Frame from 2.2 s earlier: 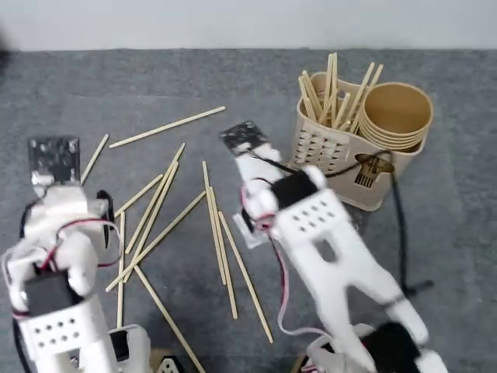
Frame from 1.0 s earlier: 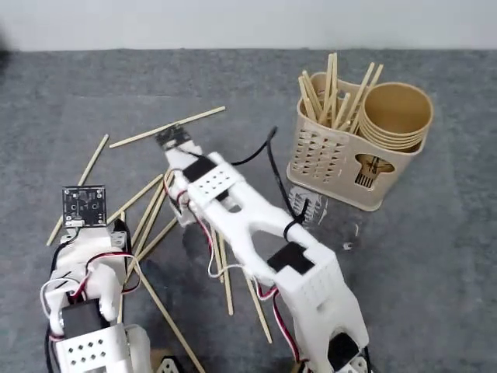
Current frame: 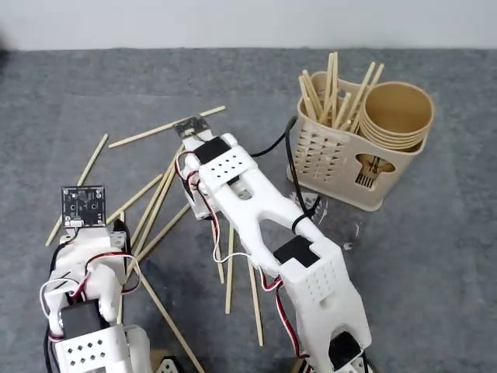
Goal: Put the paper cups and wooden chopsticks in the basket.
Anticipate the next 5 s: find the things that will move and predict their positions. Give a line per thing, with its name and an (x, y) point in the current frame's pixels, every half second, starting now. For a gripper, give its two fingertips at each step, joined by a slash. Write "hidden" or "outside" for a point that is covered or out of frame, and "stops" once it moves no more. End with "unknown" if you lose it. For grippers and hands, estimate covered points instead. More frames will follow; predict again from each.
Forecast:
wooden chopstick: (231, 248) (231, 247) (231, 247) (236, 248) (237, 227) (238, 200) (299, 90) (330, 64) (328, 87) (325, 97) (323, 105)
wooden chopstick: (213, 222) (212, 223) (213, 223) (217, 222) (211, 226) (202, 233) stops
wooden chopstick: (252, 277) (253, 277) (253, 277) (249, 281) (237, 289) (223, 297) stops
right gripper: (229, 211)/(208, 220) (225, 215)/(203, 225) (223, 222)/(202, 233) (224, 225)/(214, 233) (226, 207)/(219, 213) (230, 183)/(223, 188) (298, 84)/(290, 87) (348, 21)/(334, 22) (339, 49)/(319, 53) (306, 114)/(283, 123) (266, 180)/(243, 192)

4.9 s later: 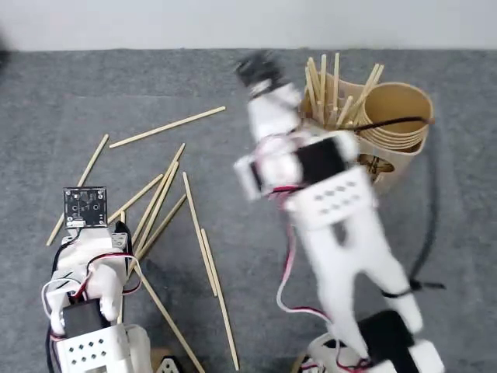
wooden chopstick: (200, 234) (200, 234) (200, 233) (207, 234) (209, 235) (209, 235) (212, 231) (209, 230) stops
wooden chopstick: (221, 299) (221, 299) (224, 299) (239, 301) (243, 303) (243, 303) (245, 299) (241, 298) (232, 299) stops
wooden chopstick: (147, 247) (147, 247) (145, 248) (138, 253) stops
right gripper: (280, 167)/(255, 179) (214, 233)/(194, 245) (212, 246)/(195, 256) (227, 241)/(213, 251) (240, 219)/(224, 229) (232, 253)/(216, 263) (227, 253)/(215, 261) (227, 241)/(216, 248) (234, 217)/(217, 226) (219, 238)/(199, 248) (215, 246)/(196, 256)

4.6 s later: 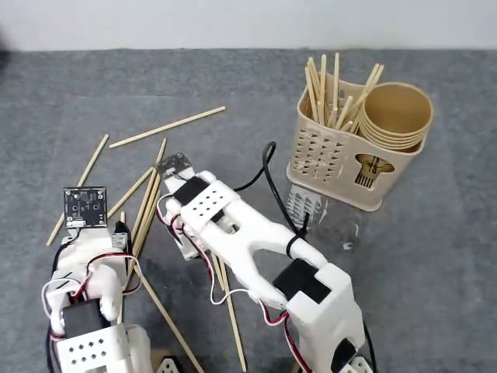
wooden chopstick: (207, 229) (207, 229) (201, 232) (183, 240) stops
wooden chopstick: (230, 300) (230, 300) (233, 301) (208, 309) (202, 311) stops
wooden chopstick: (137, 254) (137, 254) (137, 254) (137, 254) (137, 254) (137, 254) (137, 254) (137, 254) (137, 254) (123, 248) (112, 242)
wooden chopstick: (121, 276) (121, 276) (121, 276) (121, 276) (121, 276) (121, 276) (121, 276) (121, 276) (121, 276) (71, 248) (41, 218)
wooden chopstick: (109, 214) (109, 214) (109, 214) (109, 214) (109, 214) (109, 214) (109, 214) (109, 214) (109, 214) (96, 209) (91, 207)
left gripper: (106, 236)/(122, 227) (106, 236)/(122, 227) (106, 236)/(122, 227) (106, 236)/(122, 227) (106, 236)/(122, 227) (99, 232)/(116, 223) (99, 225)/(123, 228) (123, 201)/(149, 218) (130, 194)/(156, 212) (135, 195)/(153, 209) (137, 190)/(145, 198)
right gripper: (214, 245)/(195, 255) (216, 246)/(197, 256) (213, 246)/(201, 254) (225, 228)/(209, 237) (223, 234)/(206, 244) (256, 217)/(238, 227) (295, 214)/(277, 221) (304, 210)/(285, 215) stops

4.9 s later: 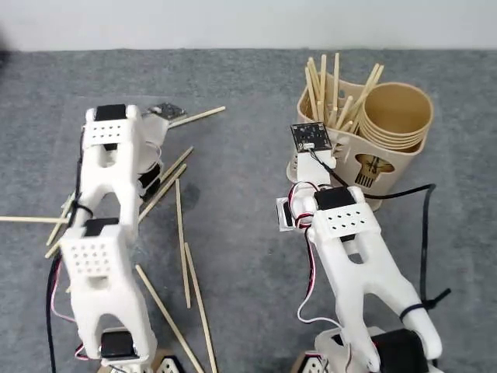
wooden chopstick: (150, 191) (148, 191) (148, 190) (151, 191) (155, 192) (158, 195) (160, 197) stops
wooden chopstick: (42, 220) (39, 209) stops
left gripper: (137, 191)/(144, 200) (136, 185)/(145, 194) (140, 176)/(167, 194) (143, 186)/(164, 202) (145, 193)/(162, 208) (148, 195)/(162, 210) (150, 197)/(162, 211) (151, 201)/(162, 214) (151, 202)/(158, 210) (151, 200)/(157, 209) (152, 201)/(161, 214)

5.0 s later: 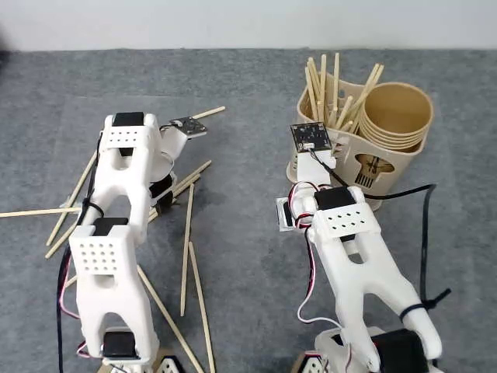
wooden chopstick: (161, 199) (161, 200) (162, 200) (162, 200) (162, 200) (162, 200) (162, 199) (165, 203) (166, 172) (165, 132) (191, 97)
wooden chopstick: (151, 216) (151, 217) (151, 218) (151, 218) (151, 218) (151, 218) (150, 216) (154, 217) (159, 182) (165, 139) (194, 101)
wooden chopstick: (119, 242) (119, 243) (120, 243) (121, 245) (125, 249) (125, 249) (125, 249) (128, 250) (131, 251) (134, 253) (136, 253)
left gripper: (152, 201)/(161, 214) (154, 203)/(161, 215) (154, 204)/(161, 216) (155, 203)/(164, 217) (157, 200)/(165, 210) (150, 187)/(165, 202) (154, 191)/(170, 204) (165, 199)/(173, 208) (165, 173)/(173, 180) (162, 138)/(171, 144) (185, 95)/(196, 101)
right gripper: (304, 210)/(285, 215) (304, 210)/(285, 215) (304, 210)/(285, 215) (304, 210)/(285, 215) (304, 210)/(285, 215) (304, 210)/(285, 215) (304, 210)/(285, 215) (304, 210)/(285, 215) (314, 213)/(295, 217) (327, 217)/(308, 219) (334, 221)/(314, 223)

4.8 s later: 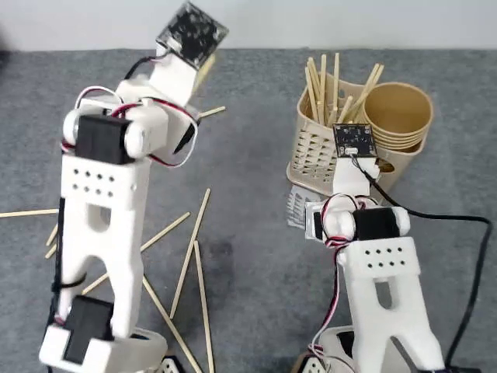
wooden chopstick: (165, 109) (232, 80) (299, 51) (306, 80) (312, 109) (310, 113) stops
wooden chopstick: (168, 113) (235, 83) (301, 54) (308, 80) (315, 107) stops
wooden chopstick: (39, 212) (39, 212) (39, 212) (39, 212) (39, 212) (39, 212) (39, 212) (39, 212) (39, 212) (40, 254) (51, 269)
wooden chopstick: (91, 207) (91, 207) (91, 207) (91, 207) (91, 207) (91, 207) (91, 207) (91, 207) (91, 207) (106, 212) (129, 192)
wooden chopstick: (78, 190) (78, 190) (78, 190) (78, 190) (78, 190) (78, 190) (78, 190) (78, 190) (78, 190) (101, 205) (127, 189)
wooden chopstick: (167, 127) (167, 127) (167, 127) (167, 127) (167, 127) (167, 127) (167, 127) (167, 127) (167, 127) (212, 129) (274, 138)
left gripper: (160, 117)/(170, 122) (223, 63)/(235, 69) (286, 9)/(299, 16) (281, 25)/(309, 33) (276, 40)/(320, 51) (99, 97)/(138, 92) (56, 186)/(89, 200) (52, 198)/(82, 215) (61, 210)/(86, 230) (79, 220)/(90, 233) (102, 200)/(109, 209)
right gripper: (335, 219)/(315, 221) (332, 224)/(313, 226) (329, 229)/(311, 232) stops

